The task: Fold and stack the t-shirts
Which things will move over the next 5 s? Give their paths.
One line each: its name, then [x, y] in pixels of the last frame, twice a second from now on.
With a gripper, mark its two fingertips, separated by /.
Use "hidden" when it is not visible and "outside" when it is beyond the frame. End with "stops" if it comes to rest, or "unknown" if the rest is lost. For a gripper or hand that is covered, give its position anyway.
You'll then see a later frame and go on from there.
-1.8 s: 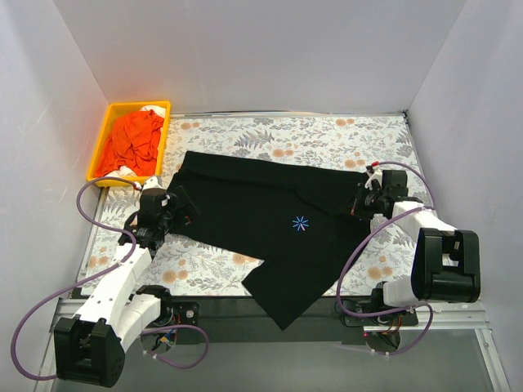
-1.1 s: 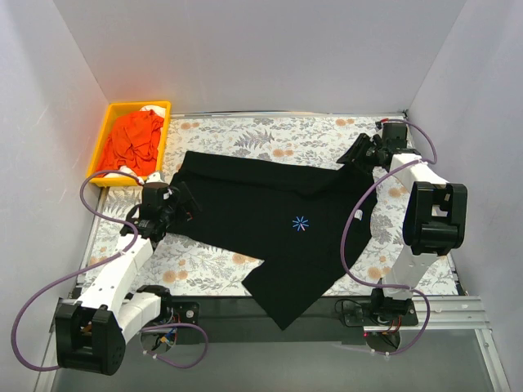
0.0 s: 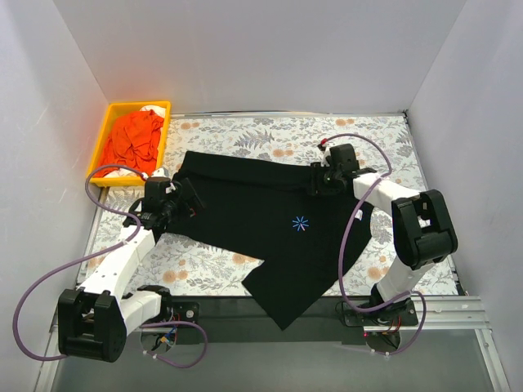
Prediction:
robot's right gripper: [307, 190]/[317, 190] [311, 189]/[320, 186] [317, 183]/[318, 182] [319, 189]/[320, 189] [311, 221]/[320, 216] [358, 190]/[367, 193] [343, 191]/[351, 194] [329, 184]/[339, 187] [336, 183]/[346, 186] [341, 188]/[345, 190] [337, 190]/[341, 192]

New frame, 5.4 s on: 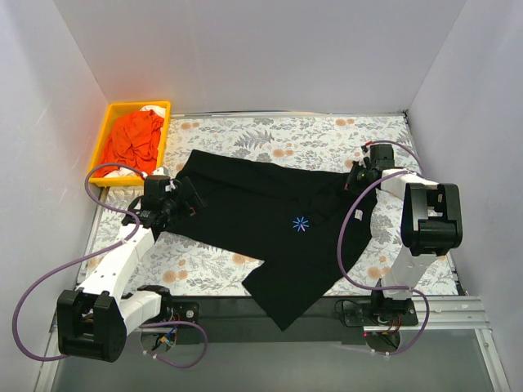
black t-shirt with blue star: [277, 222] [277, 222] [277, 222] [277, 222] [277, 222] [277, 222] [277, 222] [283, 220] [289, 219] stops
robot's left gripper: [183, 217]/[206, 203] [181, 218]/[205, 204] [181, 217]/[205, 202] [185, 204]/[207, 189] [179, 184]/[197, 169] [174, 176]/[193, 163] [181, 168]/[199, 156] [187, 166]/[196, 161] [188, 167]/[200, 159] [189, 180]/[206, 169] [191, 171]/[208, 166]
robot's right gripper: [339, 190]/[340, 191] [352, 198]/[353, 198] [354, 225]/[356, 226] [353, 231]/[355, 232] [361, 195]/[370, 200] [365, 183]/[373, 189] [362, 175]/[368, 180] [367, 175]/[367, 175] [379, 171]/[380, 172] stops

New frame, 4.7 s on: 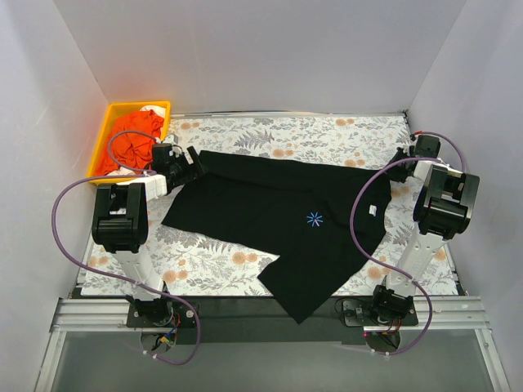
robot's left gripper: [191, 177]/[208, 169] [193, 169]/[209, 166] [195, 177]/[211, 174] [201, 176]/[206, 175] [195, 164]/[197, 163] [194, 176]/[196, 175] stops
robot's right gripper: [380, 173]/[380, 174] [379, 174]/[380, 174] [379, 174]/[380, 174] [379, 174]/[380, 174] [379, 174]/[380, 174] [379, 172]/[383, 175] [352, 163]/[360, 163] [322, 216]/[329, 213] [323, 217]/[329, 214] [326, 216]/[329, 215] [329, 212]/[329, 212]

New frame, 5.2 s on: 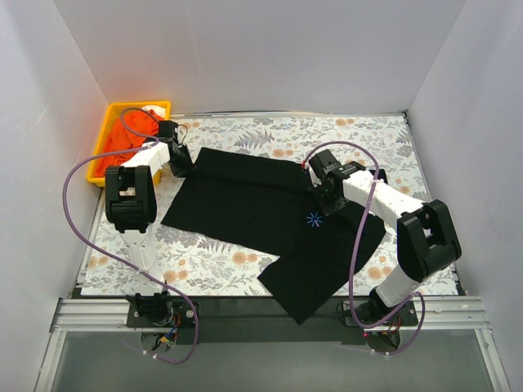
robot's left gripper: [193, 177]/[195, 176] [190, 179]/[193, 178] [180, 183]/[194, 175] [196, 153]/[207, 147] [210, 161]/[218, 157] [209, 159]/[213, 157] [206, 155]/[221, 145] [185, 165]/[206, 151] [191, 177]/[205, 170] [198, 175]/[201, 174] [196, 155]/[198, 154]
robot's right gripper: [329, 214]/[330, 213] [332, 220]/[333, 220] [325, 207]/[334, 204] [376, 175]/[385, 181] [370, 177]/[376, 182] [383, 170]/[383, 171] [381, 160]/[387, 165] [352, 159]/[363, 163] [320, 192]/[330, 192] [323, 201]/[334, 202] [328, 203]/[339, 203]

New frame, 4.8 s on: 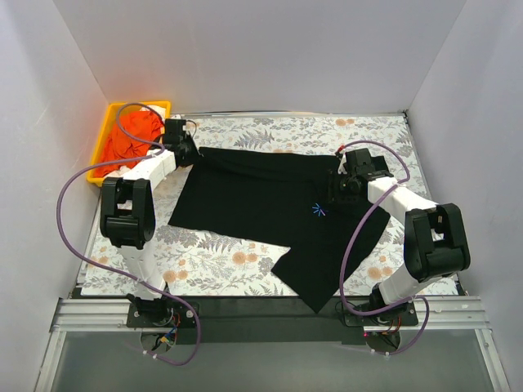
robot's left gripper: [197, 160]/[199, 159] [193, 169]/[196, 168] [191, 181]/[194, 180] [191, 180]/[194, 178] [191, 177]/[193, 176] [190, 168]/[192, 167] [188, 177]/[193, 175] [184, 159]/[197, 151] [204, 161]/[214, 156] stops
robot's right gripper: [326, 201]/[336, 201] [332, 203]/[343, 203] [335, 204]/[346, 203] [317, 202]/[328, 199] [324, 204]/[325, 203] [327, 196]/[328, 196] [321, 208]/[328, 205] [346, 182]/[356, 184] [372, 171]/[381, 178] [378, 161]/[385, 167] [380, 167]/[380, 168]

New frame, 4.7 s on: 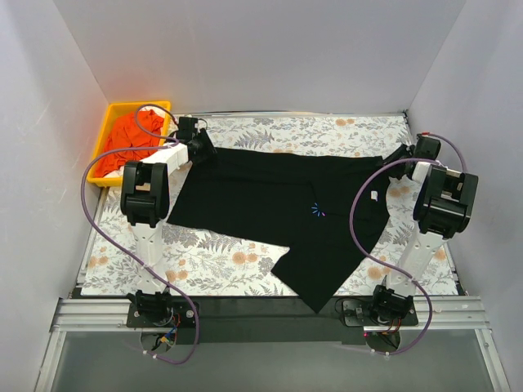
black t-shirt with blue star: [294, 209] [295, 207] [296, 204] [296, 203] [296, 203] [296, 203] [296, 203] [296, 203] [295, 200] [296, 194] [298, 188]
robot's left gripper: [205, 160]/[215, 154] [204, 160]/[211, 153] [194, 164]/[211, 149] [168, 199]/[187, 184] [169, 229]/[185, 217] [178, 221]/[180, 220] [178, 223]/[180, 221] [176, 224]/[178, 222] [175, 208]/[177, 207] [179, 185]/[181, 184] [183, 180]/[185, 178]
robot's right gripper: [377, 164]/[379, 167] [384, 160]/[384, 160] [384, 150]/[392, 157] [361, 186]/[375, 191] [365, 228]/[379, 233] [364, 234]/[379, 239] [362, 245]/[372, 249] [366, 248]/[367, 249] [373, 229]/[374, 229] [378, 206]/[379, 206] [377, 198]/[377, 199]

